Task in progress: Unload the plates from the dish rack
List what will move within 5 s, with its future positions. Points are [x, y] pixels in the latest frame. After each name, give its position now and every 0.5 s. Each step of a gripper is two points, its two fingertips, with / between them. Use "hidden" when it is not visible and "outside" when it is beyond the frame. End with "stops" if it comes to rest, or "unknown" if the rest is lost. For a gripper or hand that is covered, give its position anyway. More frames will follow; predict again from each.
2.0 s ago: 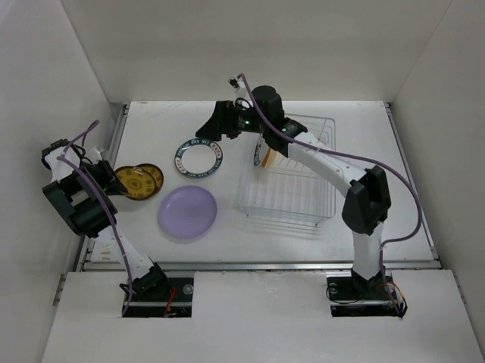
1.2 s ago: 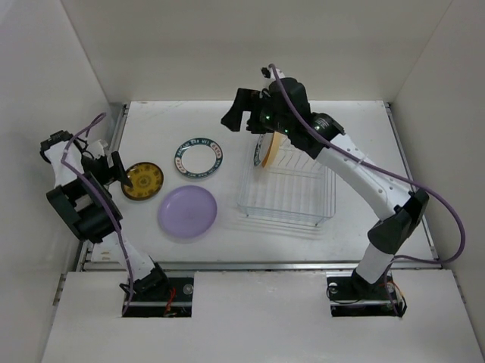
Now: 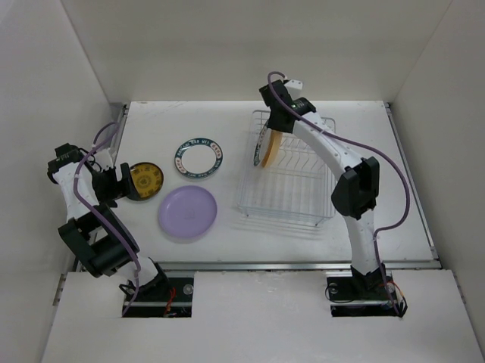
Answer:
plain tan plate: [272, 144] [272, 144] [279, 139] [295, 117] [205, 172] [191, 203] [186, 211] stops
robot's left gripper: [118, 205]/[139, 197] [118, 203]/[139, 196] [116, 198]/[138, 191] [111, 183]/[133, 176] [109, 187]/[133, 180] [107, 186]/[132, 179] [106, 181]/[131, 173] [113, 191]/[137, 183] [116, 190]/[142, 182] [121, 192]/[147, 184] [118, 193]/[143, 185]
robot's right gripper: [278, 125]/[286, 126] [281, 131]/[285, 131] [291, 125]/[295, 126] [318, 105]/[322, 106] [212, 152]/[215, 151] [196, 186]/[202, 183] [205, 194]/[219, 189] [204, 170]/[220, 166] [242, 159]/[270, 163] [270, 143]/[296, 153] [270, 133]/[283, 136]

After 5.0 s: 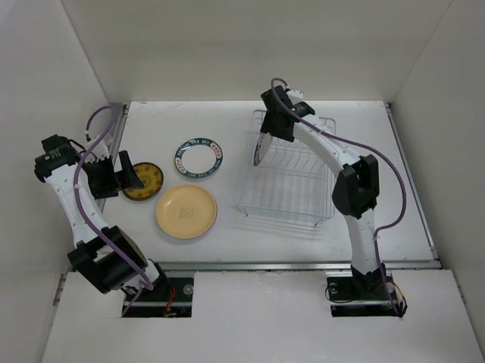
white plate with green lettered rim: [264, 142] [271, 131] [258, 140] [226, 151] [212, 155] [203, 143] [191, 141] [198, 151] stops
robot's left gripper: [118, 193]/[143, 185] [121, 189]/[145, 186] [143, 162]/[163, 171] [191, 156]/[205, 159] [199, 156]/[200, 156] [185, 143]/[186, 142] [178, 146]/[180, 145] [175, 157]/[190, 154] [153, 144]/[177, 142] [44, 154]/[82, 141] [50, 169]/[88, 157]
robot's right gripper: [269, 132]/[285, 137] [277, 131]/[278, 131] [272, 130]/[274, 130] [227, 144]/[228, 144] [219, 146]/[220, 146] [209, 134]/[224, 133] [232, 126]/[251, 127] [238, 126]/[258, 128] [258, 126]/[281, 128] [329, 139]/[357, 152] [342, 147]/[370, 160]

